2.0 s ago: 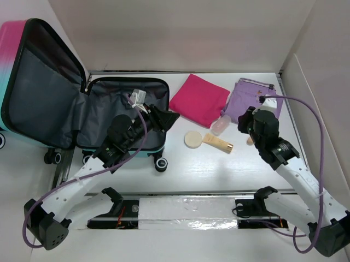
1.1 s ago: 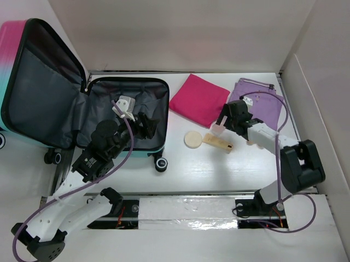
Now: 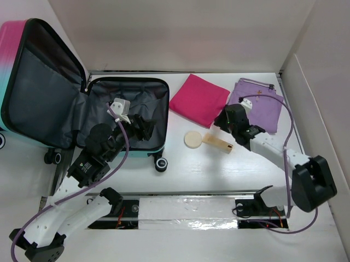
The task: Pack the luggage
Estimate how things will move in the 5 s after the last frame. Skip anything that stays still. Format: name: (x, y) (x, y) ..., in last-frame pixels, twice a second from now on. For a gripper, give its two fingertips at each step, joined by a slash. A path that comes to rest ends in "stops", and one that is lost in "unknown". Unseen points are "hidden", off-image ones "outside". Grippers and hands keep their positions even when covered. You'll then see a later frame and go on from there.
round cream powder puff: (193, 139) (193, 139) (193, 139) (192, 137) (182, 121) hidden (92, 139) stops
beige cosmetic tube: (218, 143) (218, 143) (218, 143) (218, 143) (218, 143) (218, 143) (218, 142) (213, 146) (211, 144) (160, 114) (127, 123)
robot's left gripper: (142, 115)/(156, 119) (127, 115)/(143, 117) (132, 115)/(147, 118) (134, 115)/(148, 118) (134, 115)/(148, 119) (134, 116)/(148, 120) stops
robot's right gripper: (216, 119)/(224, 123) (154, 104)/(169, 104) (199, 131)/(205, 132) (201, 138)/(201, 138) (182, 112)/(182, 112) (200, 122)/(213, 125) (209, 135)/(225, 138) (204, 147)/(218, 149) (206, 147)/(212, 148) (157, 118)/(168, 118) (216, 119)/(216, 120)

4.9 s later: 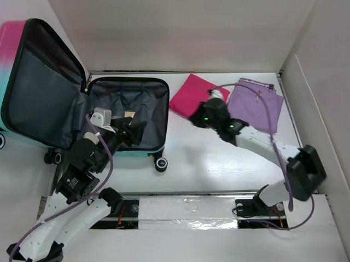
beige makeup sponge: hidden (253, 140) (252, 139) (251, 139) (241, 134) (228, 124) hidden hidden hidden hidden hidden
robot's left gripper: (133, 117)/(147, 121) (133, 117)/(147, 122) (133, 118)/(146, 123) (132, 118)/(145, 124) (129, 119)/(142, 125) (127, 119)/(141, 125) (128, 118)/(142, 124) stops
robot's right gripper: (190, 117)/(190, 117) (250, 127)/(259, 136) (251, 128)/(257, 135) (247, 131)/(253, 136) (251, 140)/(255, 143) (244, 137)/(244, 137) (167, 103)/(169, 103) (228, 112)/(228, 112) (271, 139)/(277, 149) (263, 138)/(269, 145) (260, 136)/(260, 136)

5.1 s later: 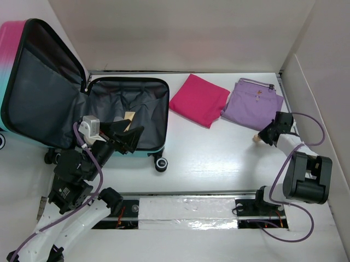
beige makeup sponge: (258, 138) (198, 111) hidden hidden hidden hidden hidden hidden hidden hidden hidden
folded pink garment: (200, 100) (200, 100) (200, 100) (200, 100) (200, 100) (200, 100) (200, 100) (200, 100) (201, 100) (203, 97) (205, 91)
robot's left gripper: (131, 119)/(144, 125) (132, 118)/(145, 124) (132, 118)/(141, 121) (147, 117)/(149, 118) (174, 112)/(176, 112) (196, 115)/(200, 113) (188, 121)/(198, 112) (185, 121)/(194, 110) (186, 118)/(192, 111) (190, 110)/(192, 108) (191, 91)/(194, 91)
robot's right gripper: (260, 136)/(260, 136) (198, 112)/(198, 112) (185, 105)/(186, 105) (250, 113)/(250, 113) (238, 111)/(238, 111) (243, 108)/(247, 110) (245, 108)/(249, 110) (243, 110)/(247, 111) (243, 109)/(247, 111) (242, 111)/(243, 112) (241, 112)/(242, 113)

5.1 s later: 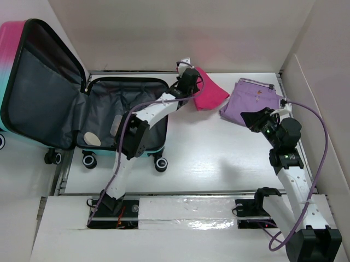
folded pink garment: (206, 90) (163, 97) (131, 111) stops
folded purple shirt: (254, 105) (254, 105) (254, 105) (254, 105) (254, 105) (253, 105) (249, 105) (243, 110) (238, 117) stops
robot's left gripper: (191, 85)/(193, 84) (139, 82)/(141, 81) (109, 117)/(111, 115) (97, 116)/(106, 106) (169, 87)/(171, 87) (221, 133)/(225, 134) (201, 128)/(209, 131) (199, 127)/(209, 129) (203, 131)/(216, 130) (209, 131)/(224, 127) (214, 128)/(223, 124)
robot's right gripper: (241, 112)/(243, 113) (242, 112)/(243, 113) (241, 112)/(243, 113) (245, 112)/(245, 112) (263, 117)/(264, 118) (273, 125)/(277, 134) (266, 125)/(266, 125) (234, 138)/(236, 139) (245, 132)/(245, 133) (239, 131)/(245, 133) (238, 132)/(245, 133)

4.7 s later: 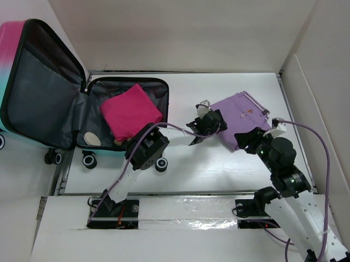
pink and teal suitcase: (82, 96) (82, 96) (82, 96) (82, 96) (82, 96) (82, 96) (82, 96) (82, 96) (82, 95) (82, 94) (107, 97)
folded purple shirt: (235, 120) (238, 118) (213, 108) (184, 99) (138, 105) (129, 110) (127, 111) (127, 111) (127, 111) (127, 111) (131, 109)
robot's left gripper: (212, 129)/(225, 125) (215, 125)/(219, 123) (209, 116)/(210, 116) (166, 79)/(167, 78) (109, 104)/(110, 103) (91, 113)/(99, 107) (63, 102)/(64, 100) (47, 153)/(52, 141) (39, 146)/(46, 134) (42, 135)/(43, 133) (93, 128)/(102, 125)
robot's right gripper: (236, 133)/(242, 135) (237, 134)/(243, 135) (237, 125)/(243, 127) (232, 120)/(238, 122) (231, 121)/(236, 122) (228, 122)/(233, 123) (228, 124)/(228, 124) (225, 126)/(227, 125) (222, 127)/(224, 127) (222, 127)/(223, 127) (220, 128)/(221, 128)

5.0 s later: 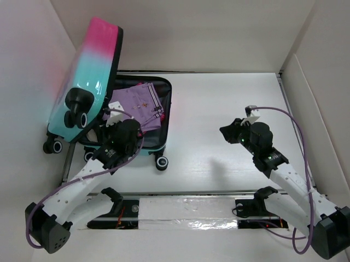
pink and teal suitcase: (108, 97) (111, 104) (122, 114) (125, 116) (125, 116) (142, 123) (164, 132) (175, 131) (186, 126) stops
robot's left gripper: (94, 128)/(102, 125) (164, 130)/(171, 135) (154, 80)/(164, 82) (66, 94)/(74, 87) (60, 96)/(68, 90) (76, 102)/(83, 97) (121, 112)/(127, 108) (118, 131)/(124, 126) (130, 136)/(136, 132) (134, 131)/(136, 130) (123, 103)/(128, 98)
robot's right gripper: (220, 128)/(221, 128) (219, 127)/(221, 127) (220, 128)/(220, 128) (210, 133)/(210, 133) (201, 135)/(201, 135) (204, 133)/(204, 133) (220, 120)/(223, 120) (209, 89)/(211, 89) (210, 82)/(215, 82) (255, 129)/(255, 129) (254, 134)/(254, 134)

